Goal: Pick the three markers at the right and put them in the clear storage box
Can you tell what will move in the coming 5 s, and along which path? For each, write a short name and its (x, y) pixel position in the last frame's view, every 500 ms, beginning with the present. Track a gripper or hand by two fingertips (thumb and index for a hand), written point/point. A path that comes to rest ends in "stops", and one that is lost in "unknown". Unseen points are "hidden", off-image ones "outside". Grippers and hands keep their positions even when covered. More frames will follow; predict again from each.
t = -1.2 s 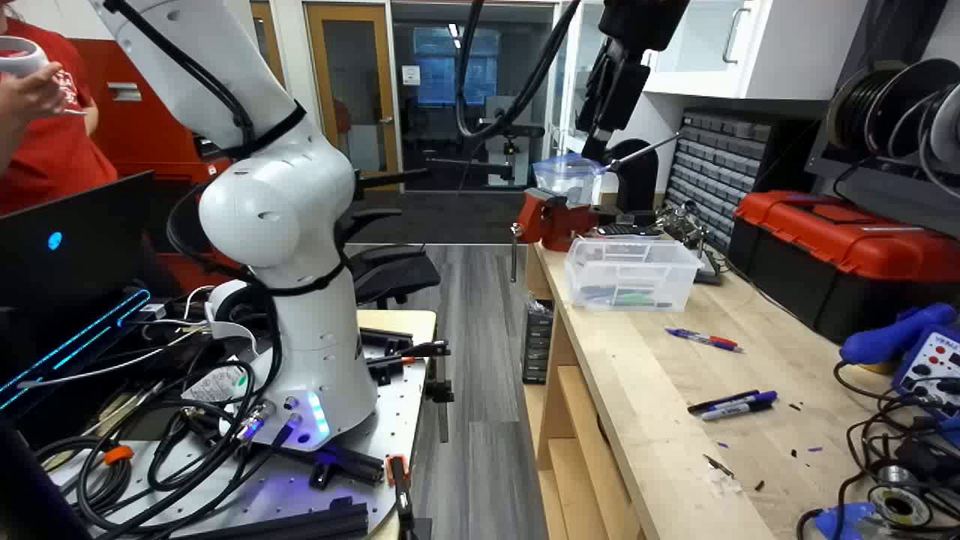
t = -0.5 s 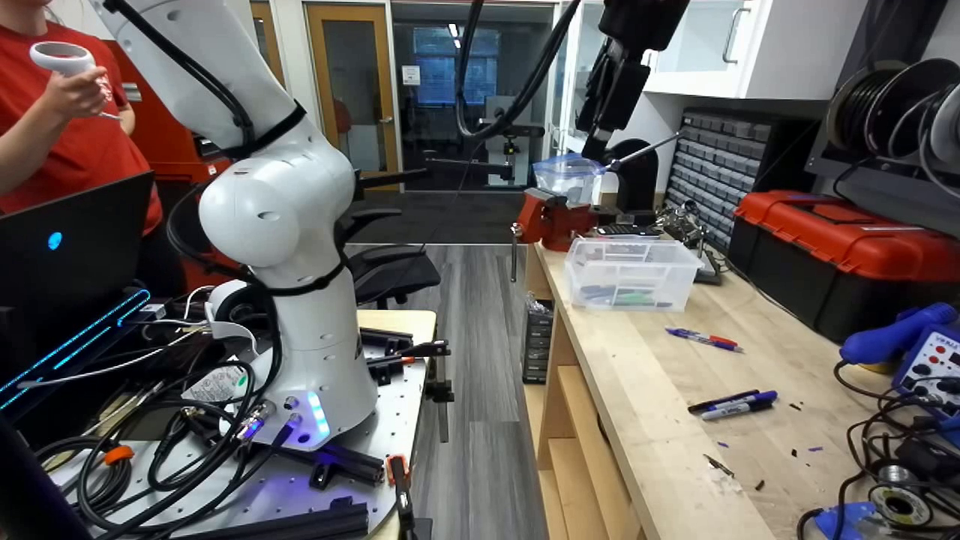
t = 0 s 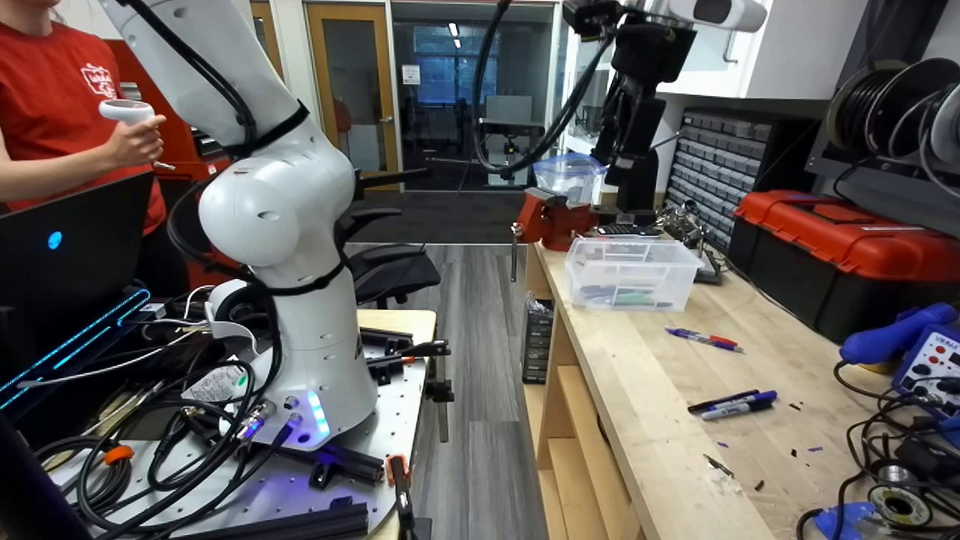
human hand: (162, 118)/(159, 137) (173, 125)/(169, 139) (121, 75)/(119, 90) (124, 85)/(122, 100) (148, 102)/(144, 117) (161, 129)/(155, 144) (163, 151)/(156, 163) (156, 170)/(149, 180) (157, 185)/(150, 198) (156, 193)/(149, 206) (153, 198)/(149, 212)
gripper: (614, 184)/(602, 158) (652, 244)/(633, 217) (655, 253)/(635, 226) (657, 256)/(637, 229) (702, 271)/(673, 244) (733, 301)/(692, 275) (750, 331)/(704, 306) (766, 367)/(716, 340) (770, 395)/(719, 366) (759, 411)/(709, 381) (751, 418)/(702, 387)

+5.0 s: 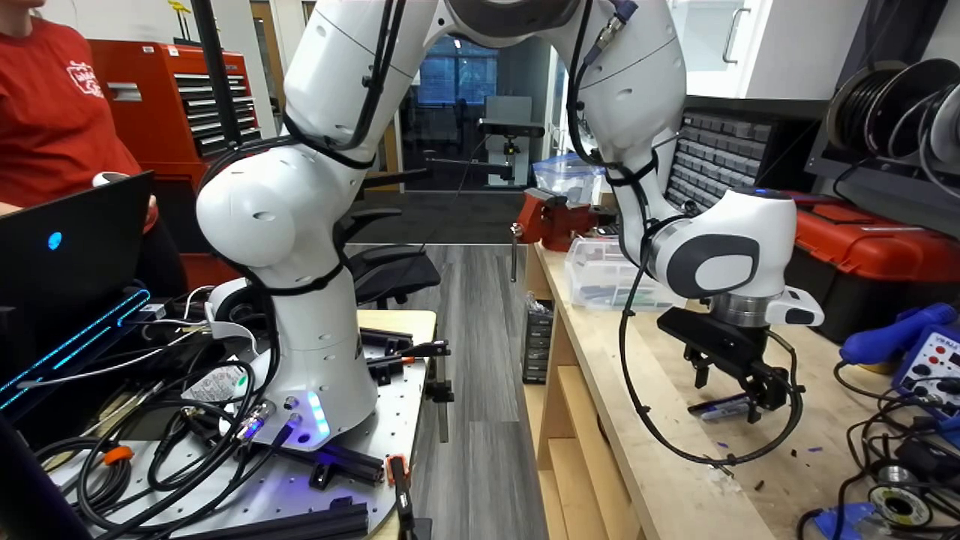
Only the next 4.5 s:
black marker: (723, 401) (724, 400) (739, 390) (745, 343) (751, 295) (699, 249) (657, 219) (632, 214) (622, 225) (619, 240)
gray marker with blue cap: (737, 409) (735, 408) (739, 402) (745, 355) (750, 307) (696, 259) (655, 226) (630, 221) (621, 231) (618, 246)
blue marker: (744, 402) (743, 402) (749, 395) (756, 347) (763, 300) (711, 253) (669, 224) (644, 219) (634, 229) (631, 245)
human hand: (153, 198)/(149, 212) (149, 193)/(146, 206) (129, 158)/(129, 170) (143, 123)/(141, 136) (158, 89)/(153, 102) (183, 81)/(181, 94) (213, 96)/(214, 106) (240, 112)/(242, 123) (250, 135)/(251, 147) (250, 149)/(252, 160)
gripper: (751, 418)/(702, 387) (734, 415)/(708, 399) (732, 408)/(726, 404) (763, 377)/(755, 373) (746, 314)/(739, 311) (689, 261)/(684, 258) (659, 231)/(655, 228) (627, 223)/(625, 221) (614, 233)/(612, 230) (614, 255)/(610, 251)

